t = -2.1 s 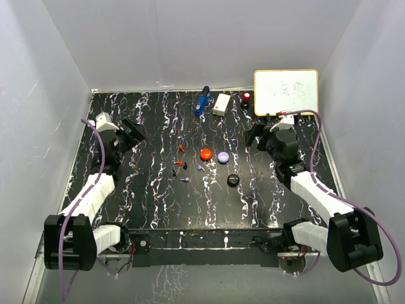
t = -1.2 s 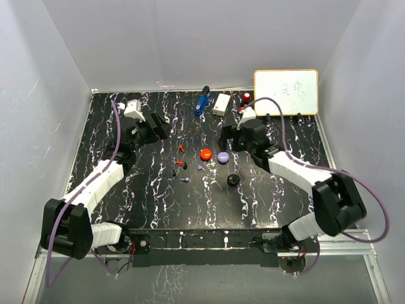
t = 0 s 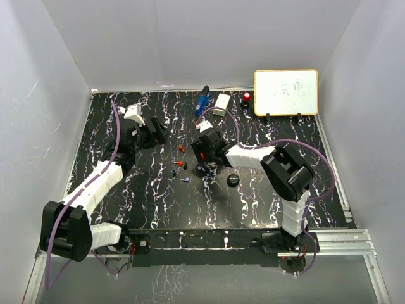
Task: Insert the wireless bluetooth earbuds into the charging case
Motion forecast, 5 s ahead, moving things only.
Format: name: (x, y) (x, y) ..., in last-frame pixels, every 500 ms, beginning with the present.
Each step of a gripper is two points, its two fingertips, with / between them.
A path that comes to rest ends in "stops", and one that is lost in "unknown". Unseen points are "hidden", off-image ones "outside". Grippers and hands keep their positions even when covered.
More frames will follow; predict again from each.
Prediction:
red charging case: (206, 154) hidden (204, 146) (203, 144) (202, 143) hidden hidden (199, 143) (201, 141) (204, 143) (207, 143)
robot's left gripper: (153, 136)/(170, 132) (153, 136)/(171, 132) (166, 141)/(179, 137) (181, 147)/(190, 142) (195, 148)/(201, 144) (200, 145)/(203, 143) (201, 144)/(202, 143) (191, 137)/(192, 136) (200, 142)/(200, 141) (206, 143)/(206, 143) (206, 139)/(206, 139)
robot's right gripper: (201, 158)/(214, 151) (204, 156)/(211, 152) (204, 156)/(212, 152) (199, 148)/(207, 144) (198, 148)/(206, 144) (198, 149)/(205, 145) (195, 150)/(207, 144) (214, 135)/(227, 132) (209, 142)/(217, 141) (207, 142)/(212, 142) (210, 140)/(214, 141)

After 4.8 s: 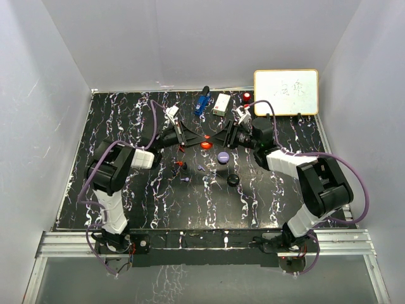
red charging case: (206, 143) (208, 143) (209, 144) (209, 144) (210, 144) (212, 143) (214, 143) (215, 142) stops
robot's left gripper: (206, 141)/(206, 140) (206, 139)/(207, 139) (209, 142)/(210, 141) (209, 142)/(210, 142) (210, 142)/(210, 141) (210, 144)/(211, 141) (199, 141)/(208, 138) (202, 149)/(216, 147) (198, 145)/(212, 142) (198, 145)/(212, 142) (198, 149)/(212, 145)
robot's right gripper: (208, 140)/(212, 140) (212, 140)/(214, 140) (212, 139)/(213, 140) (212, 140)/(213, 140) (213, 141)/(213, 141) (214, 140)/(214, 141) (218, 139)/(219, 140) stops

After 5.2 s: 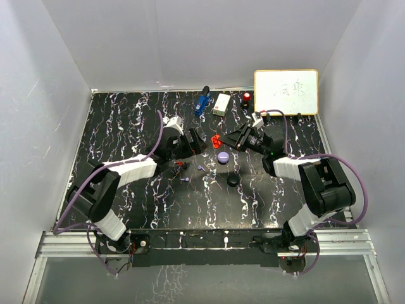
robot's left gripper: (192, 149)/(208, 145) (173, 150)/(191, 145) (169, 160)/(184, 157) (176, 154)/(186, 152) (177, 154)/(185, 153) (173, 160)/(184, 159) (177, 158)/(190, 157) (179, 158)/(192, 157) (178, 161)/(192, 160) (180, 162)/(193, 160) (180, 164)/(192, 162)

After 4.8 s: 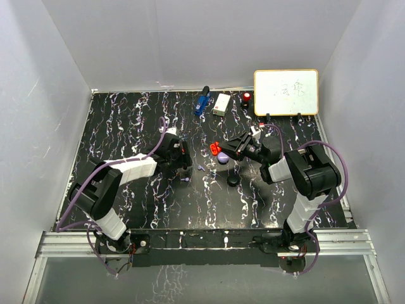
robot's left gripper: (180, 164)/(192, 162) (176, 165)/(187, 163) (177, 164)/(184, 163) (177, 163)/(183, 162) (178, 160)/(183, 160) (179, 161)/(184, 161) (179, 162)/(184, 162) (179, 162)/(184, 162) (178, 163)/(185, 163) (180, 163)/(183, 163) (180, 164)/(182, 164)

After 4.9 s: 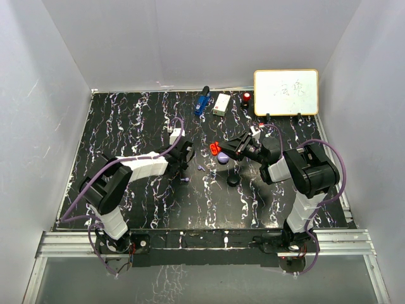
red earbud: hidden hidden hidden (205, 134) (207, 135) (211, 139) stops
robot's left gripper: (181, 163)/(183, 163) (186, 149)/(188, 149) (193, 143)/(195, 144) (203, 133)/(205, 134) (208, 135)/(210, 136) (212, 139)/(213, 140) stops

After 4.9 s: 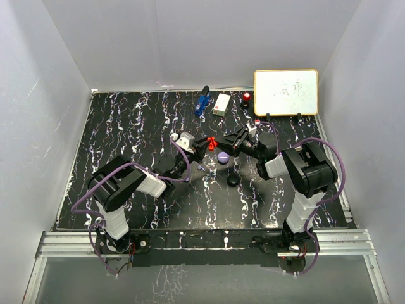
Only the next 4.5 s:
robot's left gripper: (209, 139)/(211, 140) (209, 139)/(211, 140) (210, 140)/(211, 141) (209, 140)/(212, 142) (198, 134)/(209, 140) (187, 128)/(203, 133) (196, 135)/(211, 143) (198, 137)/(213, 146) (196, 136)/(212, 144) (195, 134)/(211, 141)

